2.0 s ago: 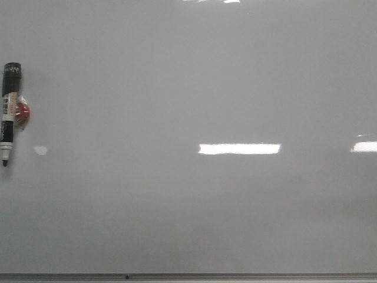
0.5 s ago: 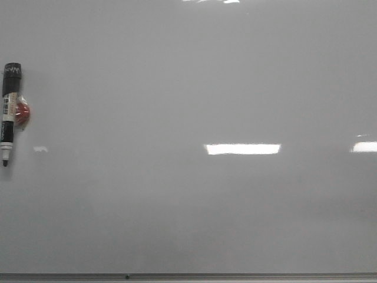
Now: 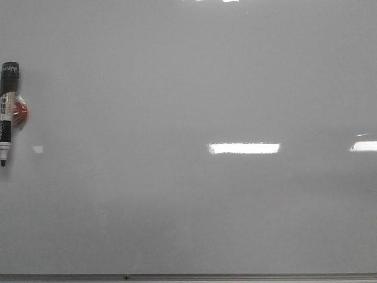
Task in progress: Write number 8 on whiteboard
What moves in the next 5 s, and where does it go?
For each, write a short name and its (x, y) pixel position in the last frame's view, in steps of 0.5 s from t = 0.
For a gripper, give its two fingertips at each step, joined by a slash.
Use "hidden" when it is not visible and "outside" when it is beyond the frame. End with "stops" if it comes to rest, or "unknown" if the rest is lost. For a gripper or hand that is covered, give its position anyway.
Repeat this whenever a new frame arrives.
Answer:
black whiteboard marker with taped red magnet: (9, 113) (9, 113) (9, 113) (9, 113) (9, 113) (9, 113) (9, 116) (99, 91) (166, 73) (171, 74) (171, 75)
robot's left gripper: outside outside outside outside (1, 139)/(46, 138) (24, 145)/(53, 144) (30, 148)/(38, 148) (72, 100)/(79, 102) (165, 135)/(161, 145) stops
robot's right gripper: outside outside outside outside outside outside outside outside outside (193, 28)/(218, 38) (182, 68)/(191, 67)

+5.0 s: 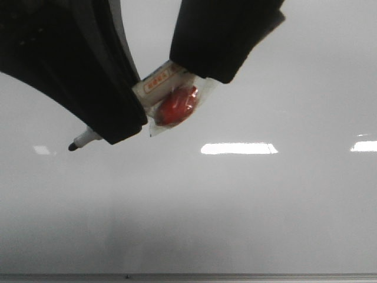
black whiteboard marker with taped red magnet: (171, 75) (181, 75) (265, 69) (281, 73) (251, 86) (232, 99) (230, 112) (227, 126) (243, 84) (251, 34) (195, 33)
robot's left gripper: (167, 133)/(163, 143) (172, 117)/(162, 156) (59, 121)/(57, 128) outside outside outside outside outside outside outside outside/(113, 19)
robot's right gripper: (182, 68)/(191, 67) (198, 64)/(205, 63) (338, 49)/(344, 47) (280, 39)/(292, 39) (247, 70)/(259, 69) (235, 119)/(246, 117) (274, 154)/(285, 151) (228, 136)/(240, 134) (238, 92)/(250, 92) (263, 43)/(269, 38) (228, 46)/(225, 33)

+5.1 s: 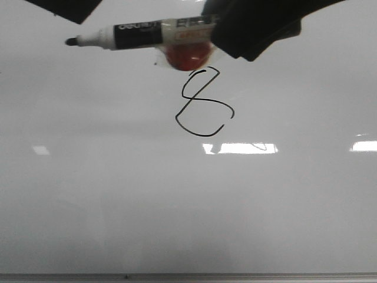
black whiteboard marker with taped red magnet: (185, 32) (159, 23) (136, 25) (107, 58) (34, 12) hidden hidden (3, 105) (1, 120) (1, 137) (1, 140)
robot's left gripper: outside/(129, 25) (156, 33)/(155, 63) (157, 41)/(156, 52) (122, 93)/(125, 101) outside/(8, 17) outside outside/(9, 68) (18, 128)/(26, 126) (7, 145)/(16, 144) outside/(16, 168) outside
robot's right gripper: (212, 47)/(209, 32) (171, 38)/(168, 20) (172, 40)/(171, 22) outside outside outside outside outside outside outside outside

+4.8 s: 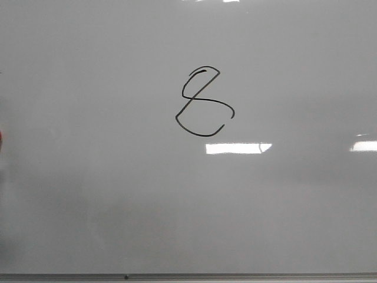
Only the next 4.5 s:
robot's left gripper: outside/(13, 163) outside outside outside outside outside stops

